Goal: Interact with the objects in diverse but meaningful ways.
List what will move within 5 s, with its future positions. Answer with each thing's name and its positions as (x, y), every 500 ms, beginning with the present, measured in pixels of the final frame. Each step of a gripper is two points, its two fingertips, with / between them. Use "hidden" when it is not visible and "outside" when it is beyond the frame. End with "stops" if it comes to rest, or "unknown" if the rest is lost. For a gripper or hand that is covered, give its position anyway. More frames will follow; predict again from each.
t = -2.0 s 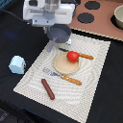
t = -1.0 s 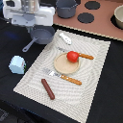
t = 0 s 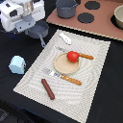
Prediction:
gray frying pan: (37, 30) (37, 31) (37, 34) (39, 36) (39, 39) (40, 40) stops
gripper: (28, 31)/(28, 31) (27, 33)/(27, 32) (27, 36)/(27, 36) (29, 38)/(29, 38) (31, 42)/(31, 42) (27, 38)/(34, 34) (19, 31)/(34, 23) (13, 41)/(26, 31) (9, 49)/(16, 36) (9, 57)/(15, 43) (13, 63)/(18, 49)

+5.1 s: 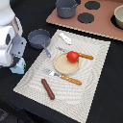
light blue milk carton: (17, 65) (17, 65) (17, 65) (17, 65) (22, 62) (28, 56) (37, 46) (52, 31) (66, 28) (77, 27) (82, 31)
gripper: (14, 63)/(19, 49) (16, 66)/(21, 52) (15, 68)/(20, 54) (13, 69)/(18, 55) (14, 66)/(17, 57) (20, 62)/(23, 53) (35, 45)/(36, 36) (52, 26)/(51, 19) (67, 24)/(64, 17) (79, 26)/(74, 19) (84, 31)/(80, 24)

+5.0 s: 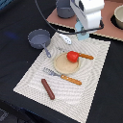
light blue milk carton: (82, 31) (80, 37) (78, 42) (83, 42) (83, 42) (83, 42) (83, 42) hidden (83, 42) stops
gripper: (84, 31)/(80, 24) (83, 38)/(79, 31) (82, 43)/(78, 35) (89, 39)/(85, 28) (89, 33)/(90, 21) (79, 46)/(84, 33) (75, 52)/(81, 39) (73, 57)/(79, 44) (71, 60)/(77, 47) (72, 59)/(77, 49) (72, 58)/(77, 51)

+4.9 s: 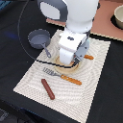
red tomato: (73, 56) hidden (80, 47) (77, 43) (74, 39) (70, 37) (66, 37) (63, 37) (61, 37) (59, 35) (56, 28)
gripper: (72, 58)/(76, 51) (73, 57)/(79, 51) (81, 49)/(87, 43) (76, 41)/(83, 34) (73, 39)/(80, 33) (70, 35)/(77, 29) (65, 37)/(71, 31) (63, 37)/(69, 32) (61, 36)/(67, 31) (59, 35)/(65, 30) (55, 26)/(61, 21)

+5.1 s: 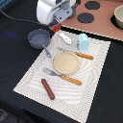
red tomato: (55, 26) (48, 26) (42, 25) (40, 27) (41, 30) (41, 33) (41, 36) (40, 40) (39, 41) (38, 40) (38, 39)
gripper: (54, 25)/(60, 20) (48, 21)/(54, 16) (41, 23)/(46, 19) (37, 26)/(43, 22) (39, 30)/(44, 25) (39, 33)/(44, 29) (35, 31)/(43, 25) (31, 29)/(42, 21) (23, 35)/(36, 28) (17, 41)/(31, 34) (16, 41)/(30, 34)

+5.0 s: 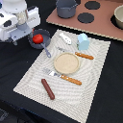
gray frying pan: (40, 40) (39, 40) (39, 40) (39, 40) (39, 40) (40, 42) (41, 44) (42, 38) (44, 27) (53, 22) (60, 16)
red tomato: (38, 39) (38, 39) (38, 39) (39, 39) (39, 40) (37, 41) (38, 42) (42, 37) (50, 27) (58, 20) (66, 14)
gripper: (16, 41)/(30, 34) (16, 42)/(29, 35) (17, 44)/(30, 37) (17, 43)/(31, 37) (21, 43)/(30, 39) (27, 42)/(28, 42) (29, 43)/(30, 43) (30, 37)/(30, 37) (32, 24)/(32, 24) (40, 19)/(40, 19) (49, 11)/(50, 11)

